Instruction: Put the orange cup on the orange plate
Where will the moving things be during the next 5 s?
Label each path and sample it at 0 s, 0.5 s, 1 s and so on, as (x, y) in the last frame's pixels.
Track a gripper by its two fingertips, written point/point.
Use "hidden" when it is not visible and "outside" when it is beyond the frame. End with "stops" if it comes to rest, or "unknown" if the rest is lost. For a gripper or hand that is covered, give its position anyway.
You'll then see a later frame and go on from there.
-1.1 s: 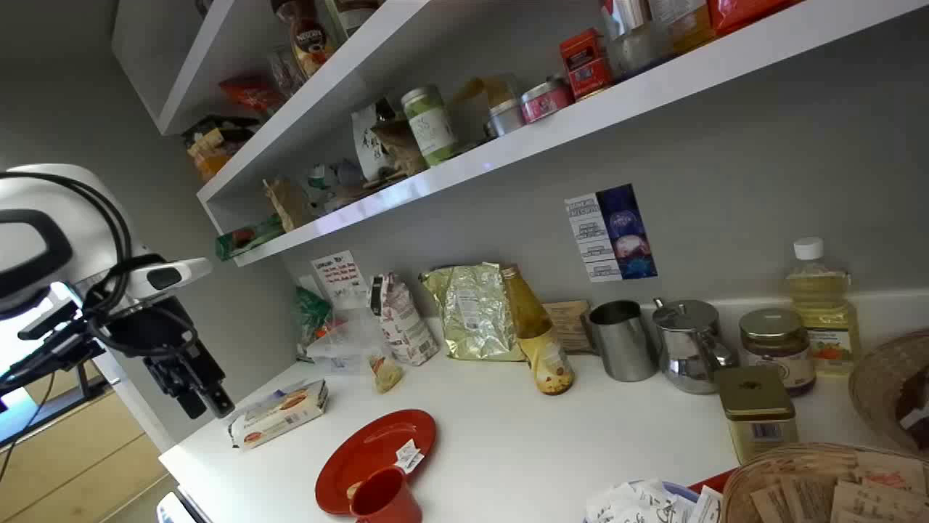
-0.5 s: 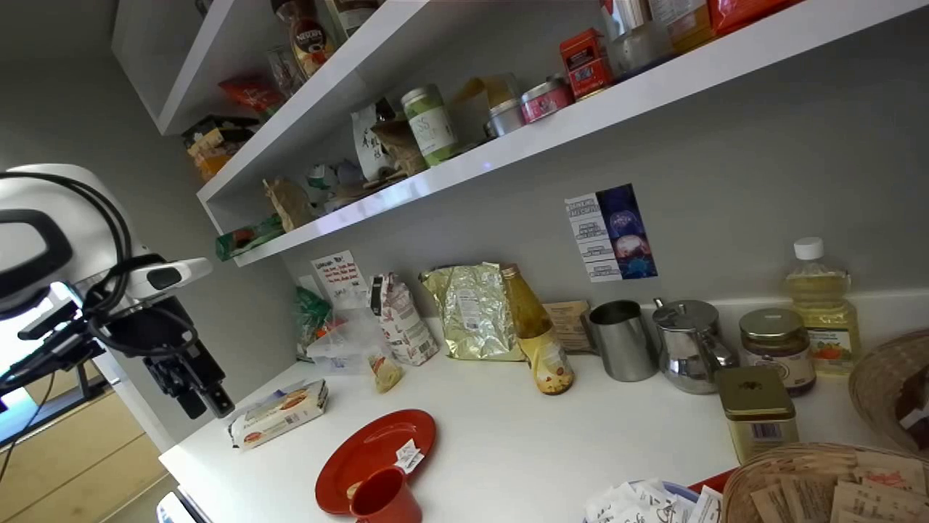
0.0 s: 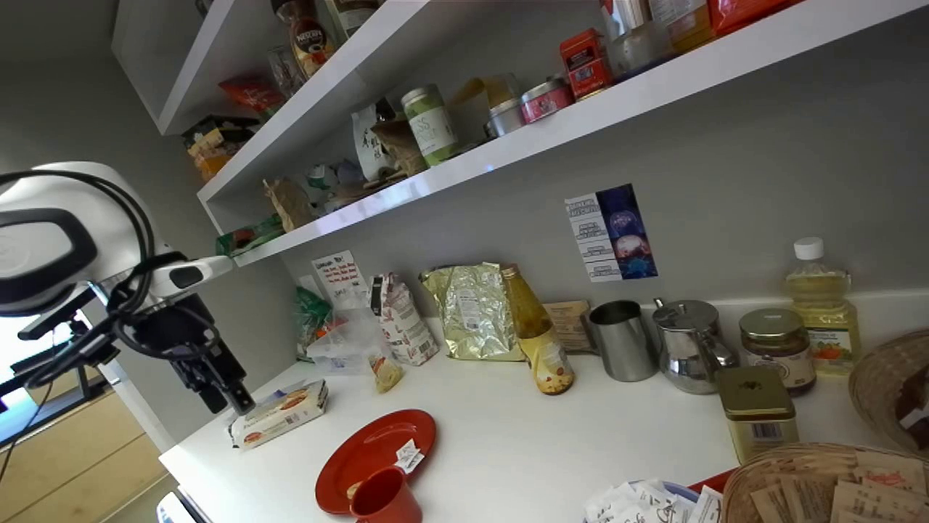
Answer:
orange-red cup: (386, 501) (386, 501) (386, 501) (386, 501) (386, 501) (386, 501) (385, 502) (381, 503) (379, 484) (360, 402) (330, 378)
gripper: (249, 411)/(224, 410) (309, 465)/(283, 451) (335, 486)/(309, 467) (362, 468)/(338, 448) (385, 470)/(362, 449) (392, 510)/(369, 485) outside/(375, 520) outside (397, 510)/(395, 508) (380, 403)/(378, 402) (339, 373)/(337, 373)

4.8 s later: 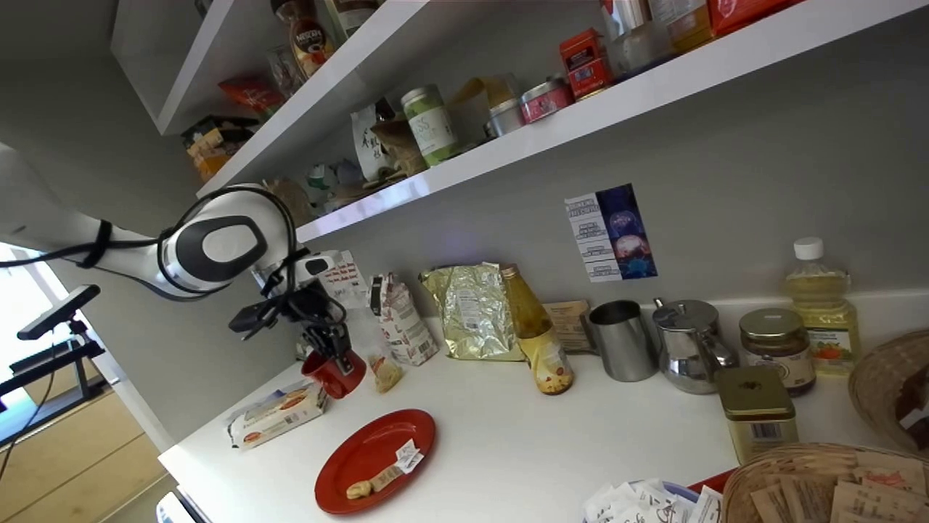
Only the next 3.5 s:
orange-red cup: (334, 370) (324, 390) (337, 416) (343, 431) (347, 443) (349, 451) stops
gripper: (351, 374)/(349, 374) (339, 390)/(337, 390) (356, 419)/(354, 420) (361, 437)/(359, 437) (365, 443)/(363, 443) (366, 458)/(364, 458) (369, 459)/(361, 459) (371, 435)/(351, 434)

